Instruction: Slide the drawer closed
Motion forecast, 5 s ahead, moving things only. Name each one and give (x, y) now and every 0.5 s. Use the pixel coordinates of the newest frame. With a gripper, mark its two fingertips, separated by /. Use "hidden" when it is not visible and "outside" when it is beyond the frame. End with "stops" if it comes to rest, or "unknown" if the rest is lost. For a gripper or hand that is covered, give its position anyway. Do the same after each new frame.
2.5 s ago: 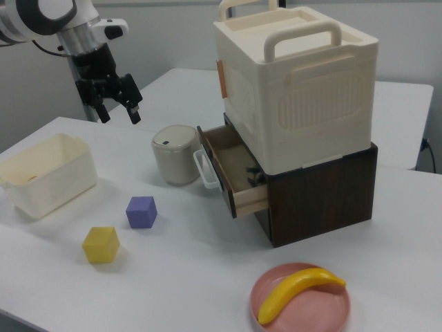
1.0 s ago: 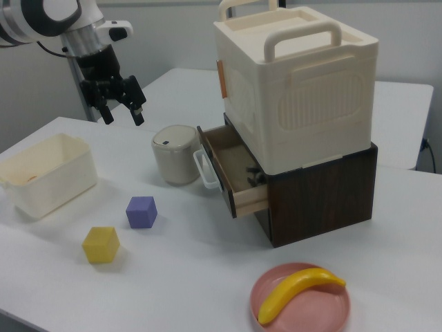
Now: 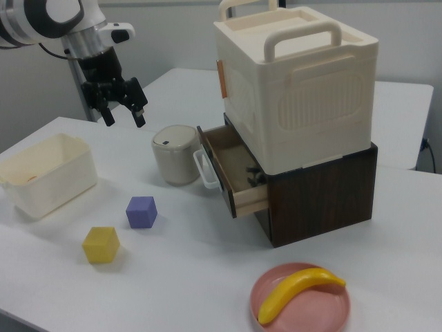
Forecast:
gripper: (141, 125)/(113, 125) (146, 126)/(116, 127) (159, 133)/(129, 136) (164, 136)/(135, 138) (151, 140)/(146, 140) (159, 131)/(159, 131) (181, 154)/(181, 154) (199, 170)/(199, 169) (198, 171)/(198, 171) (196, 171)/(196, 171) (191, 174)/(191, 174)

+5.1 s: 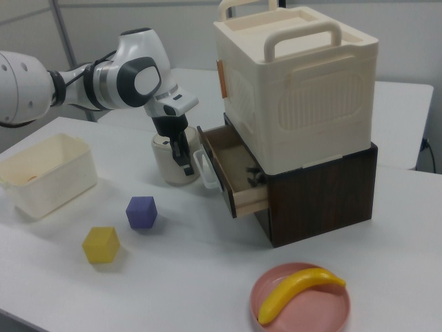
wooden drawer with white handle: (254, 162) (259, 161) (263, 159) (268, 158) (273, 157) (277, 156) (280, 155) (282, 155) stops
gripper: (191, 174)/(191, 174) (195, 173)/(195, 173) (201, 173)/(201, 172) (211, 174)/(212, 174) (220, 175)/(220, 174) (223, 175)/(223, 175) (227, 176)/(227, 176) (233, 175)/(233, 175) (234, 175)/(234, 175) (234, 177)/(234, 177) (215, 164)/(215, 164)

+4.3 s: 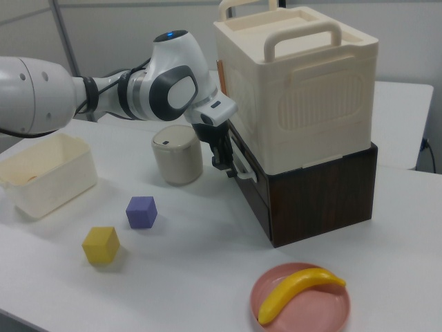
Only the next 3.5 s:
gripper: (234, 176)/(234, 175) (231, 175)/(231, 175) (196, 149)/(196, 148) (177, 140)/(170, 128) (152, 135)/(127, 133) (146, 139)/(115, 141) (146, 139)/(115, 140) (138, 129)/(109, 129)

